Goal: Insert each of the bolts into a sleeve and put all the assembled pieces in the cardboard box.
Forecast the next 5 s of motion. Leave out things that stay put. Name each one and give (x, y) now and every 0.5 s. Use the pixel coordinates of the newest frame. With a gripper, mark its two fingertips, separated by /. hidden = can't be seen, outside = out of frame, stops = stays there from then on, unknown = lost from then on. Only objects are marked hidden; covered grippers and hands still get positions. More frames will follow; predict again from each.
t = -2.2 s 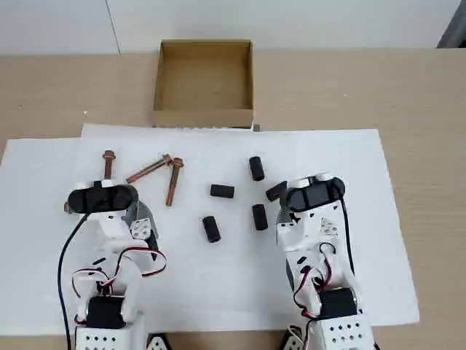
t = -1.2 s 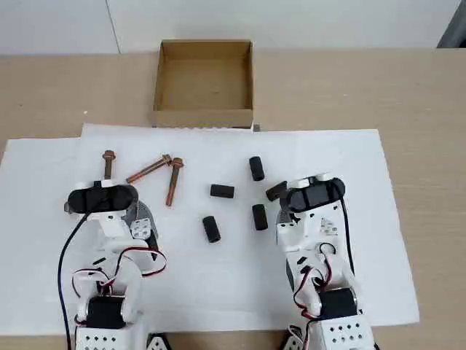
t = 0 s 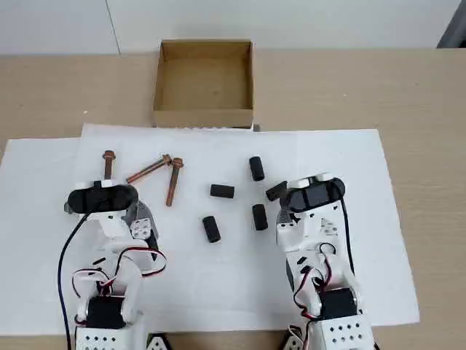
left gripper: (133, 199)/(138, 200) (133, 199)/(138, 200) (133, 199)/(138, 200) (133, 199)/(138, 200) (141, 200)/(147, 200) (146, 197)/(152, 198) (134, 198)/(140, 198) (117, 198)/(123, 199) (102, 200)/(107, 200) (89, 202)/(95, 202) (76, 204)/(82, 205)
right gripper: (282, 199)/(288, 198) (282, 199)/(288, 198) (282, 199)/(288, 198) (282, 199)/(288, 198) (282, 199)/(288, 198) (282, 197)/(288, 195) (276, 199)/(282, 197) (269, 202)/(275, 200) (265, 205)/(270, 203) (273, 206)/(279, 204) (282, 206)/(288, 205)

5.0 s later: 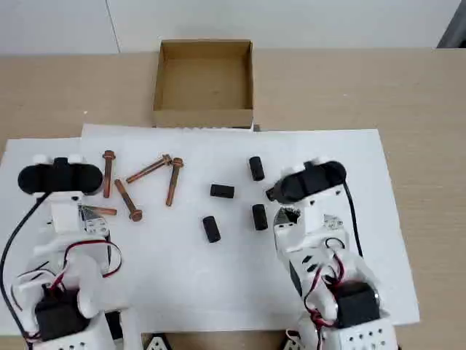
left gripper: (76, 204)/(82, 205) (81, 210)/(87, 211) (93, 222)/(99, 223) (95, 218)/(101, 220) (96, 209)/(102, 211) (96, 205)/(102, 206) stops
right gripper: (282, 206)/(288, 205) (286, 208)/(292, 206) (275, 195)/(280, 194) (259, 206)/(271, 203) (254, 209)/(273, 204) (249, 212)/(270, 205) (247, 212)/(271, 205) (252, 213)/(276, 206) (253, 215)/(276, 208) (249, 217)/(272, 209) (254, 214)/(268, 209)

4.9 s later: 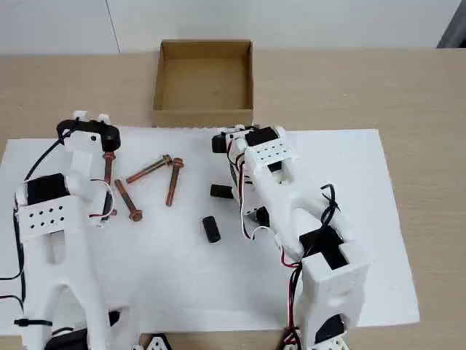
black cylindrical sleeve: (262, 216) (261, 204) (296, 206) (304, 206) (304, 206) (304, 206) (304, 206) (304, 204) (309, 189) hidden hidden
copper flange bolt: (174, 182) (174, 182) (174, 182) (174, 182) (174, 182) (174, 182) (171, 180) (170, 179) (165, 157) hidden hidden
left gripper: (96, 205)/(102, 206) (96, 206)/(102, 207) (111, 183)/(118, 184) (138, 170)/(147, 171) (149, 166)/(163, 168) (157, 167)/(178, 170) (165, 169)/(179, 172) (167, 170)/(178, 173) (162, 145)/(173, 148) (149, 150)/(161, 153) (139, 158)/(152, 161)
right gripper: (254, 216)/(269, 211) (253, 204)/(267, 200) (287, 205)/(303, 203) (294, 203)/(311, 201) (294, 203)/(311, 201) (294, 203)/(311, 201) (294, 203)/(311, 201) (294, 203)/(311, 201) (300, 187)/(317, 184) (309, 206)/(326, 204) (312, 216)/(330, 214)

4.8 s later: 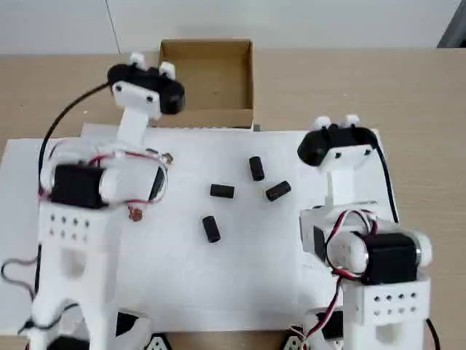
black cylindrical sleeve: hidden (318, 212) (308, 205) hidden hidden (221, 230) (219, 229) (218, 229) (218, 229) hidden hidden
copper flange bolt: hidden (143, 175) (147, 184) (151, 194) (167, 192) (190, 192) (199, 195) (202, 198) (208, 203) (213, 214) (217, 225)
left gripper: (141, 153)/(154, 156) (135, 166)/(149, 168) (137, 173)/(151, 174) (136, 184)/(151, 181) (149, 183)/(164, 177) (173, 184)/(188, 178) (183, 187)/(198, 182) (186, 190)/(202, 184) (191, 192)/(207, 188) (198, 203)/(213, 202) (205, 214)/(220, 217)
right gripper: (314, 217)/(331, 216) (309, 213)/(327, 211) (298, 206)/(317, 205) (261, 213)/(277, 207) (230, 227)/(245, 219) (215, 235)/(230, 226) (210, 234)/(226, 224) stops

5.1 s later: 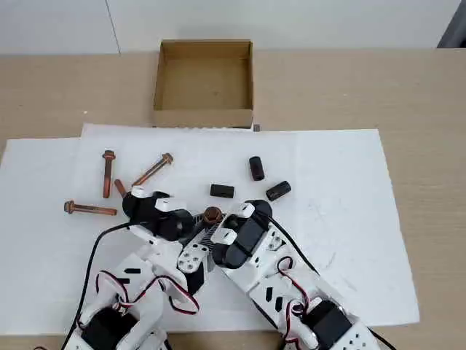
black cylindrical sleeve: hidden hidden hidden hidden (234, 219) (259, 193) (261, 162) (248, 127) (236, 93) (228, 72) hidden
copper flange bolt: (218, 227) (220, 226) (218, 226) (220, 231) (235, 224) (260, 198) (263, 167) (250, 132) (236, 97) (229, 77) hidden
left gripper: (207, 216)/(221, 219) (208, 209)/(226, 215) (206, 209)/(226, 216) (189, 198)/(201, 203) (157, 191)/(164, 193) (122, 188)/(128, 189) (119, 190)/(125, 191) (121, 198)/(127, 198) (123, 205)/(129, 206) (124, 210)/(130, 211) (124, 210)/(130, 211)
right gripper: (212, 235)/(226, 225) (214, 233)/(229, 223) (213, 234)/(227, 224) (212, 233)/(227, 223) (225, 223)/(241, 215) (249, 198)/(266, 191) (251, 166)/(269, 160) (239, 131)/(256, 125) (228, 96)/(243, 91) (221, 76)/(237, 71) (222, 80)/(242, 74)

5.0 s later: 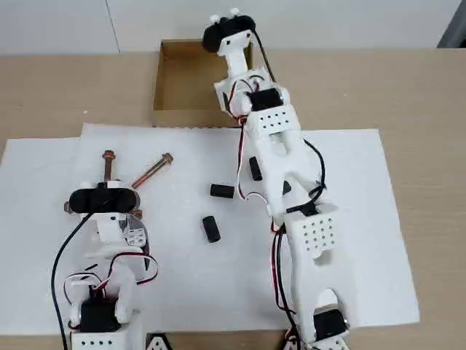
black cylindrical sleeve: (211, 229) (211, 229) (211, 229) (211, 229) (211, 229) (211, 229) (211, 229) (211, 229) (210, 230) (203, 219) hidden
right gripper: (222, 80)/(242, 74) (228, 87)/(248, 81) (225, 116)/(245, 109) (223, 166)/(243, 158) (221, 211)/(241, 201) (208, 229)/(226, 217) (201, 234)/(220, 221) (199, 236)/(218, 223) (200, 233)/(216, 225) (195, 220)/(210, 214) (215, 189)/(230, 183)

